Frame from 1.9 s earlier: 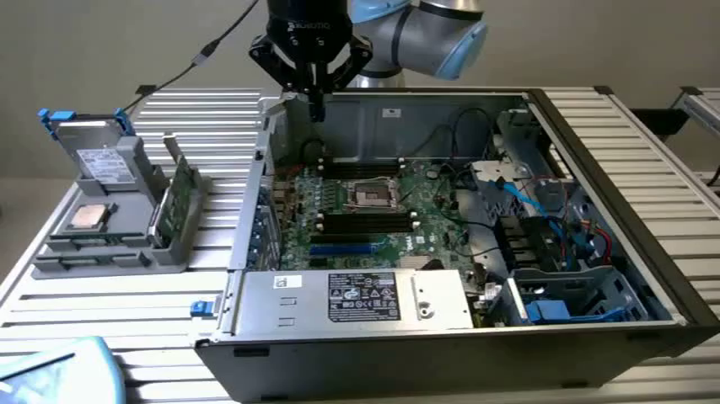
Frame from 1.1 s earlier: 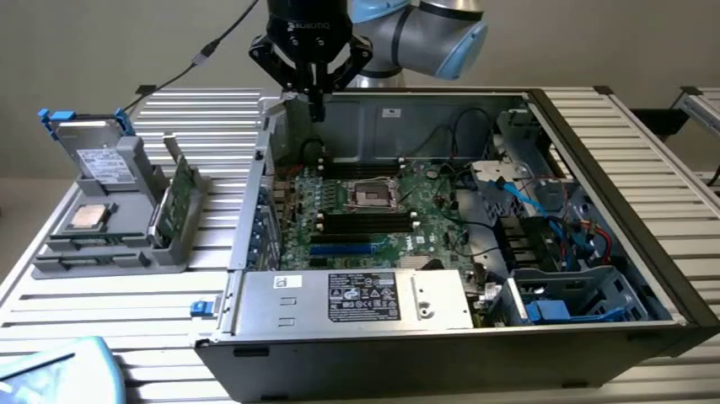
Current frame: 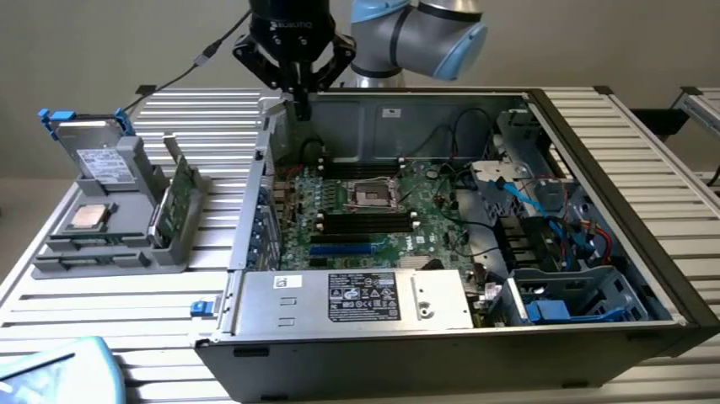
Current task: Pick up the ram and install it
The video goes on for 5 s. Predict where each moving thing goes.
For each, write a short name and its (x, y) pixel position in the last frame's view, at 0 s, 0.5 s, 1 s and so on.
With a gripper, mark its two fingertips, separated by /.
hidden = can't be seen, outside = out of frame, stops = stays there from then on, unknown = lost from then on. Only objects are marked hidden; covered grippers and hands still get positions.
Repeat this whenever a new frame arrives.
gripper: (303, 114)/(302, 114) (283, 114)/(282, 114) (262, 114)/(262, 114) (242, 115)/(241, 115) (221, 115)/(220, 115) (199, 115)/(199, 115) (179, 115)/(179, 115) (163, 115)/(162, 115) (154, 117)/(154, 116) (150, 119)/(150, 119) (145, 121)/(144, 121)

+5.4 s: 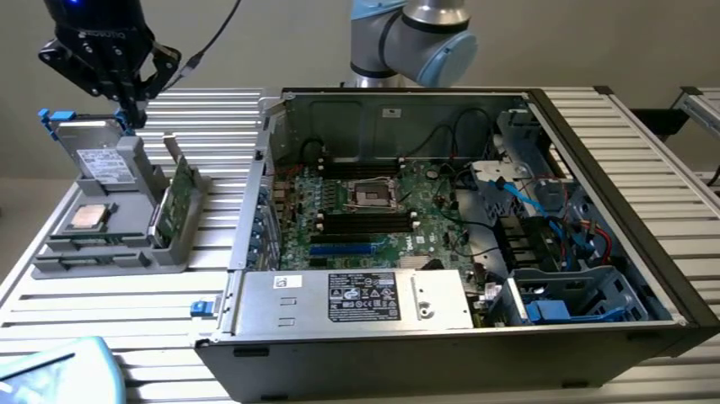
gripper: (138, 122)/(138, 122) (130, 123)/(129, 123) (120, 124)/(120, 124) (109, 124)/(108, 124) (96, 125)/(95, 125) (81, 129)/(80, 129) (67, 133)/(67, 133) (60, 137)/(59, 137) (56, 139)/(56, 139) (52, 144)/(51, 144) (51, 149)/(50, 149)

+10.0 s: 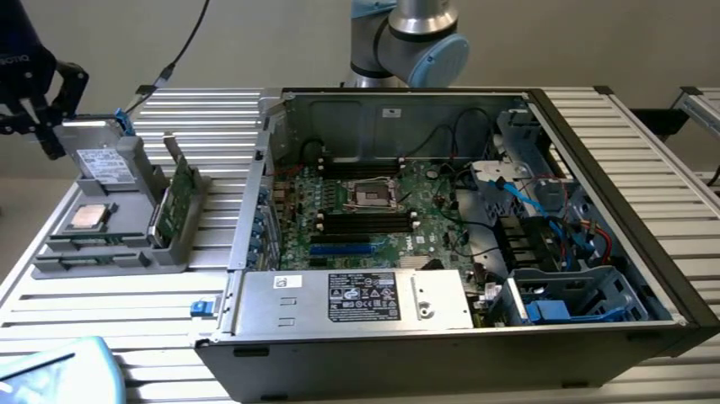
gripper: (58, 153)/(58, 153) (60, 151)/(60, 152) (63, 150)/(62, 150) (64, 148)/(64, 148) (66, 146)/(66, 146) (69, 143)/(68, 143) (68, 142)/(68, 142) (66, 142)/(66, 142) (64, 143)/(64, 143) stops

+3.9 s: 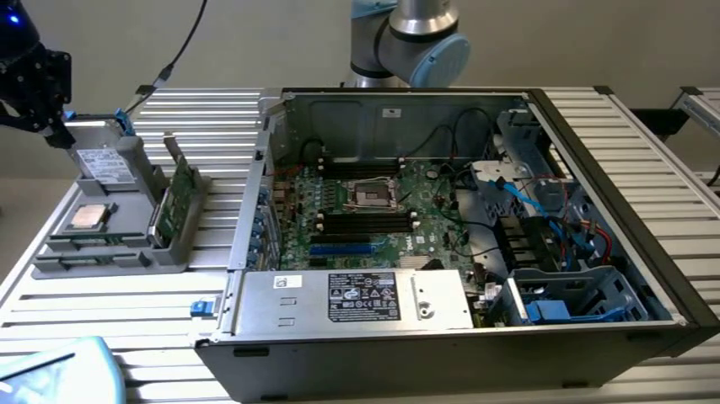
gripper: (65, 143)/(64, 143) (63, 143)/(63, 144) (61, 144)/(60, 144) (59, 144)/(59, 144) (61, 141)/(57, 147) (63, 137)/(53, 151) (57, 142)/(48, 157) (51, 153)/(41, 169) (45, 168)/(35, 184) (47, 177)/(36, 194) (51, 185)/(42, 202)

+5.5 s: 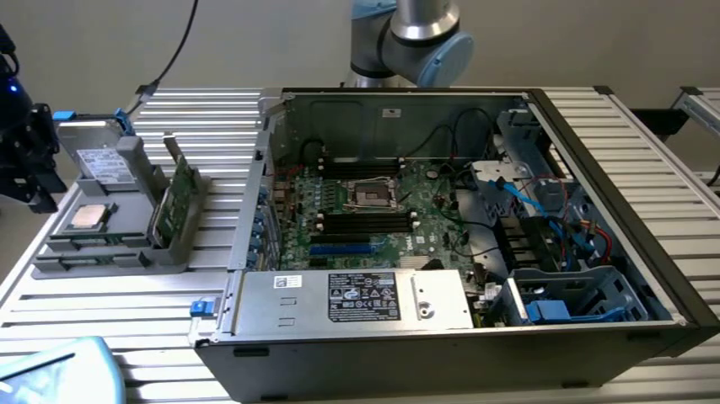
gripper: (57, 191)/(49, 208) (61, 198)/(53, 215) (65, 203)/(59, 221) (69, 209)/(64, 226) (73, 213)/(67, 230) (78, 217)/(71, 234) (81, 221)/(75, 238) (83, 226)/(77, 242) (87, 230)/(80, 247) (90, 234)/(83, 251) (93, 238)/(87, 255)

